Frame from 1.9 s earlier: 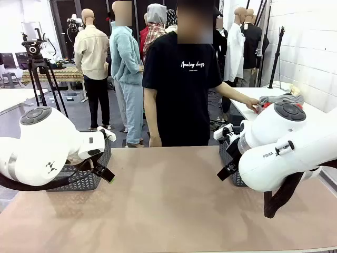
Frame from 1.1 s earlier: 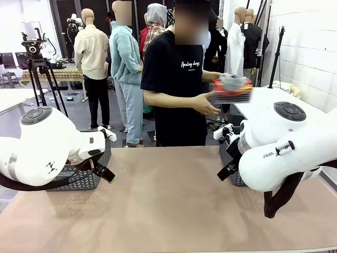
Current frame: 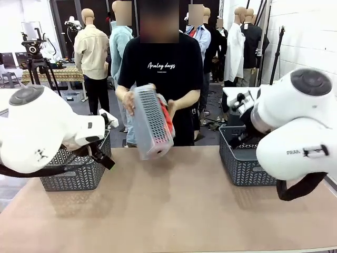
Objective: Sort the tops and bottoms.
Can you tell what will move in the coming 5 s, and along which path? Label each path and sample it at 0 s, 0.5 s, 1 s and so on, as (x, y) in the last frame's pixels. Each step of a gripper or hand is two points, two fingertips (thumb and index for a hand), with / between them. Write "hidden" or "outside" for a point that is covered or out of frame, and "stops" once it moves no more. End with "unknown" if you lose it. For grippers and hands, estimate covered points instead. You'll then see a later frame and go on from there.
translucent plastic basket: (153, 122) (164, 150) (160, 166) (152, 122) (145, 78) (189, 88) (253, 98) (260, 98) stops
thick black garment: (152, 123) (165, 146) (161, 161) stops
thin black garment: (158, 121) hidden hidden hidden (161, 169) stops
orange garment: (163, 120) (164, 164) (161, 182) (159, 184) (157, 186) stops
light grey garment: (167, 115) (169, 178) (163, 190) stops
hand on the left: (153, 86)/(134, 106) (174, 113)/(171, 120) (172, 130)/(168, 135) (146, 92)/(144, 99) (121, 54)/(120, 63) (162, 77)/(168, 92) (176, 112)/(180, 118) (168, 140)/(163, 143) (160, 140)/(157, 145) (159, 141)/(155, 146) (153, 140)/(152, 144)
hand on the right: (167, 108)/(169, 123) (182, 138)/(182, 152) (197, 158)/(189, 169) (196, 125)/(194, 144) (196, 92)/(200, 120) (199, 81)/(208, 90) (235, 101)/(245, 95) (244, 109)/(250, 99) (215, 132)/(217, 137) (215, 133)/(218, 138) (207, 133)/(208, 137)
robot's left gripper: (112, 170)/(96, 157) (100, 149)/(83, 137) (91, 140)/(74, 128) (78, 124)/(62, 111) (80, 126)/(64, 114) stops
robot's right gripper: (254, 136)/(234, 148) (253, 123)/(231, 135) (260, 117)/(237, 124) (276, 116)/(255, 119) (271, 133)/(252, 140) (274, 132)/(255, 139) stops

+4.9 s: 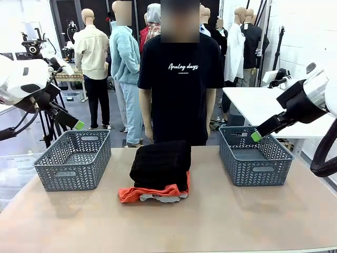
robot's left gripper: (81, 126)/(65, 114) (81, 126)/(65, 114) (81, 126)/(65, 114) (81, 126)/(65, 114) (81, 126)/(65, 114) (81, 126)/(65, 114) (84, 127)/(69, 114) (132, 130)/(116, 119) (139, 136)/(124, 127) (150, 133)/(132, 123) (170, 142)/(151, 134)

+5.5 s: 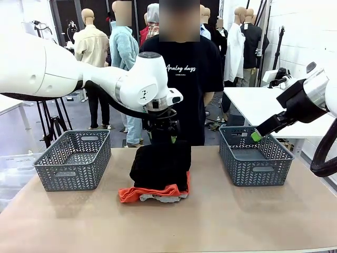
thick black garment: (161, 162) (161, 162) (161, 163) (161, 163) (161, 163) (161, 163) (160, 162) (162, 147) (164, 125) (166, 103) (166, 108)
robot's left gripper: (173, 142)/(154, 138) (173, 147)/(154, 143) (175, 151)/(155, 147) (175, 153)/(156, 149) (170, 157)/(159, 155) (164, 156)/(162, 156) (163, 155)/(161, 155) (164, 137)/(162, 137) (161, 96)/(159, 96) (160, 77)/(158, 77) (160, 81)/(158, 81)

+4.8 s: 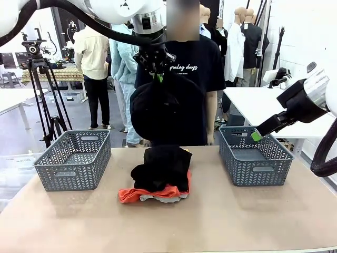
thick black garment: (166, 108) (166, 108) (166, 108) (166, 108) (166, 108) (166, 108) (166, 108) (184, 111) (202, 114) (217, 118) (230, 124)
hand on the left: (150, 146)/(146, 150) (151, 145)/(148, 150) (155, 145)/(152, 150) (160, 144)/(156, 150) (161, 144)/(157, 150) (158, 145)/(155, 150) (154, 145)/(151, 150) stops
hand on the right: (208, 144)/(212, 149) (209, 146)/(212, 150) (230, 127)/(236, 133) (252, 109)/(259, 116) (255, 106)/(261, 115) (249, 108)/(254, 117) (244, 106)/(249, 117) (244, 104)/(248, 114) (244, 102)/(248, 111) stops
robot's left gripper: (160, 81)/(158, 80) (160, 81)/(158, 81) (160, 81)/(158, 81) (160, 81)/(158, 81) (160, 81)/(158, 81) (160, 81)/(158, 81) (161, 81)/(159, 81) (199, 80)/(197, 80) (199, 81)/(197, 81) (218, 101)/(216, 101) (240, 103)/(238, 104)

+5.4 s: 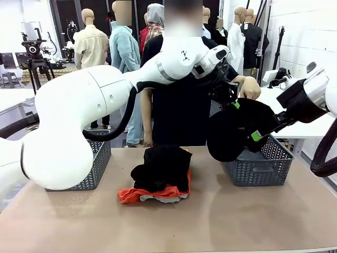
thick black garment: (240, 130) (246, 125) (250, 112) (251, 129) (252, 147) (252, 151) stops
hand on the right: (244, 99)/(249, 108) (244, 98)/(250, 107) (243, 93)/(248, 101) outside outside outside outside outside outside outside outside
robot's left gripper: (238, 107)/(236, 107) (247, 105)/(246, 105) (250, 93)/(248, 93) (252, 114)/(251, 115) (253, 111)/(247, 113) (257, 107)/(242, 111) (258, 107)/(241, 112) (258, 107)/(241, 112) (258, 107)/(241, 112) (258, 107)/(241, 112) (256, 102)/(238, 107)

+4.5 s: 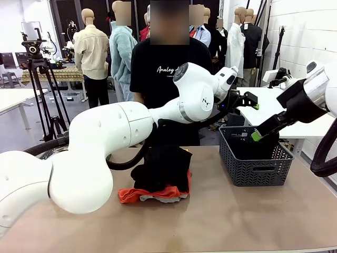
robot's left gripper: (258, 107)/(241, 112) (256, 102)/(238, 107) (227, 93)/(209, 95) (214, 82)/(196, 85) (211, 87)/(194, 89) (172, 71)/(156, 75) (167, 72)/(150, 75) (171, 91)/(154, 92) (149, 97)/(133, 101) (127, 130)/(108, 131) (126, 133)/(108, 133)

